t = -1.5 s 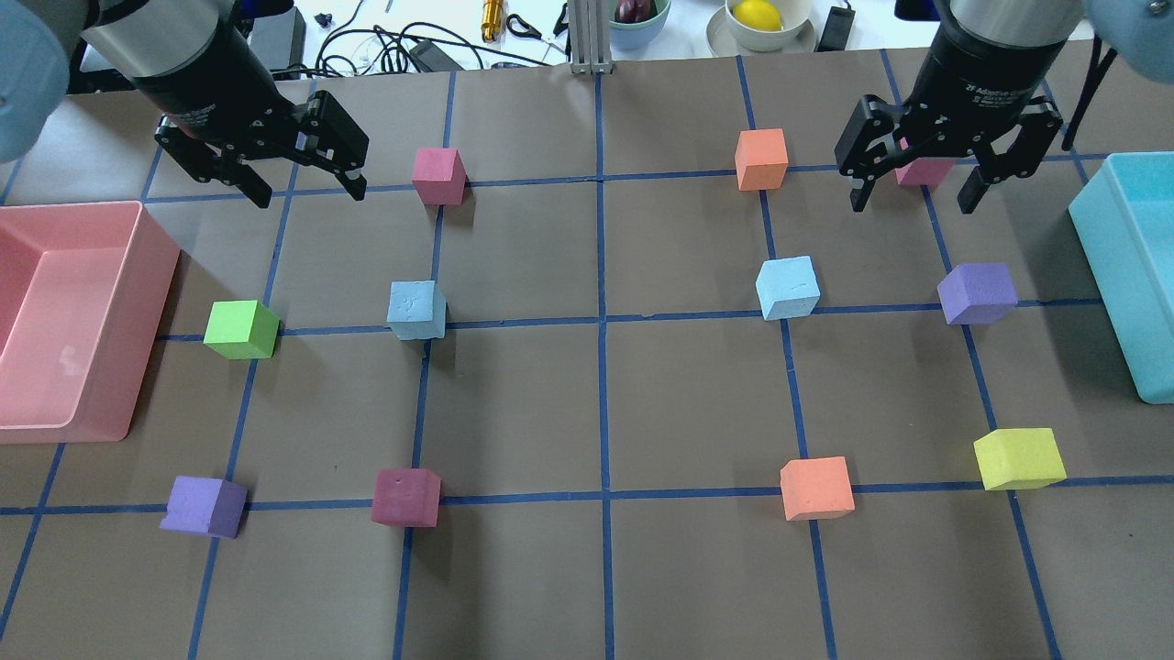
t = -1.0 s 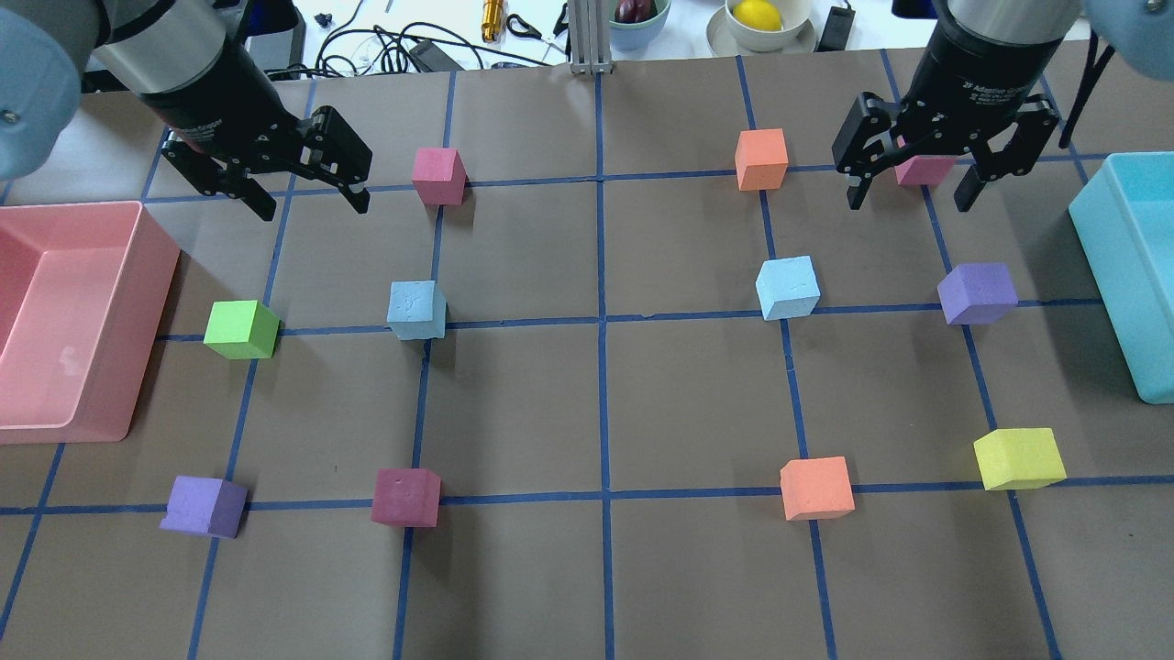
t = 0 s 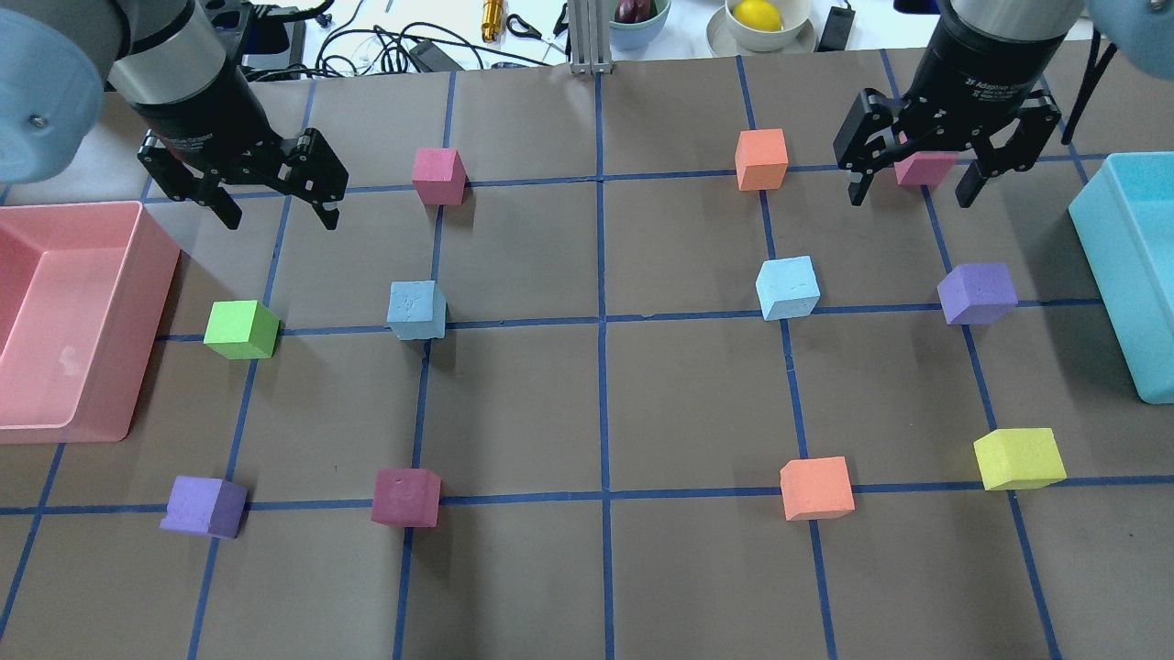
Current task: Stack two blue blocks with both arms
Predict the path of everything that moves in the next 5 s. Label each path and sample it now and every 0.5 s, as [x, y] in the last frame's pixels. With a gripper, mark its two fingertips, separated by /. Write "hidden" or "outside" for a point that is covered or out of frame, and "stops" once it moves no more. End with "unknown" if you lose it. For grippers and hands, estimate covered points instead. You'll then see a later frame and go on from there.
light blue block: [416, 310] [416, 310] [416, 310] [416, 310] [414, 310] [412, 310] [403, 308] [399, 297] [410, 258] [413, 244] [416, 244]
light blue block: [787, 288] [787, 288] [787, 288] [787, 288] [787, 288] [787, 288] [782, 287] [736, 295] [638, 384] [599, 425] [596, 425]
robot's left gripper: [243, 223]/[332, 223] [249, 230]/[337, 230] [300, 265]/[376, 265] [358, 310]/[422, 309] [385, 312]/[445, 309] [397, 302]/[436, 301] [388, 302]/[421, 302] [386, 289]/[420, 290] [399, 246]/[434, 246] [394, 233]/[431, 233] [396, 233]/[433, 233]
robot's right gripper: [857, 199]/[957, 201] [861, 197]/[961, 199] [839, 190]/[930, 191] [794, 189]/[868, 186] [773, 261]/[840, 255] [766, 287]/[830, 280] [772, 285]/[817, 280] [719, 288]/[759, 285] [614, 373]/[653, 373] [578, 438]/[616, 438] [569, 414]/[634, 415]

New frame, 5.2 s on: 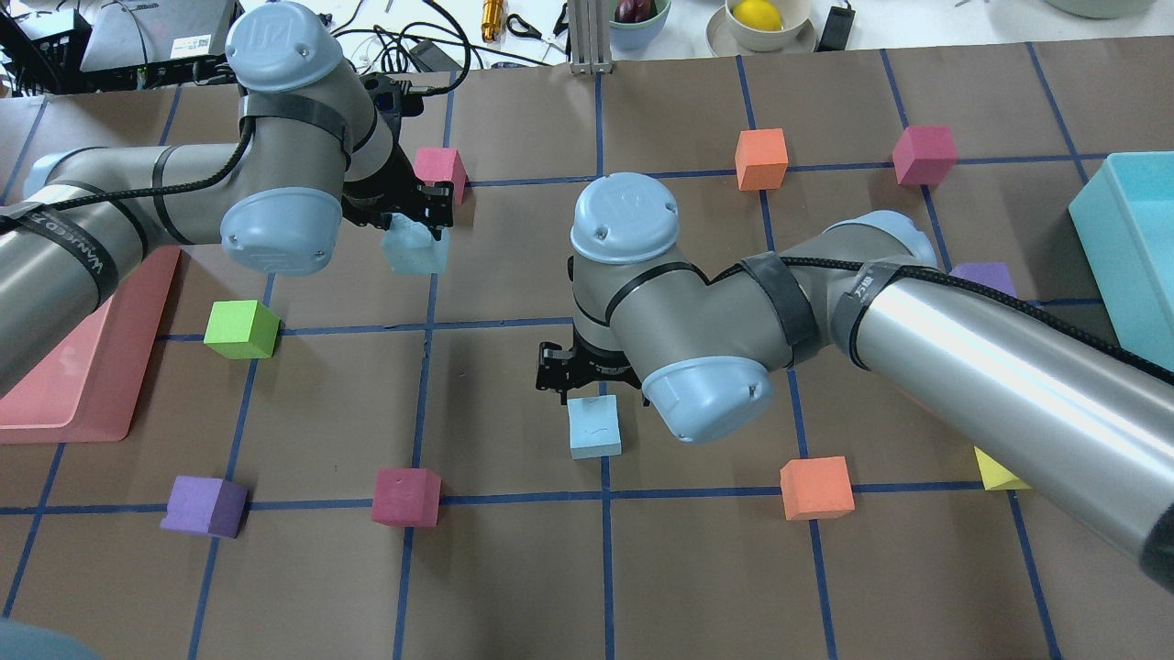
light blue block: [418, 244] [497, 282] [545, 333] [568, 380] [575, 389] [582, 399] stops
robot's left gripper: [402, 234]/[439, 234] [476, 261]/[516, 261] [534, 328]/[574, 327] [552, 368]/[593, 366] [559, 378]/[599, 376] [565, 387]/[605, 385] [555, 398]/[612, 395] [542, 381]/[615, 378] [493, 282]/[573, 270] [323, 201]/[407, 196] [237, 188]/[331, 193]
robot's right gripper: [571, 397]/[645, 398] [665, 305]/[742, 304] [785, 223]/[875, 221] [846, 160]/[953, 154] [826, 152]/[932, 151] [825, 153]/[930, 154] [826, 167]/[931, 167] [828, 174]/[933, 174] [829, 172]/[933, 173] [830, 171]/[935, 172] [825, 159]/[930, 160]

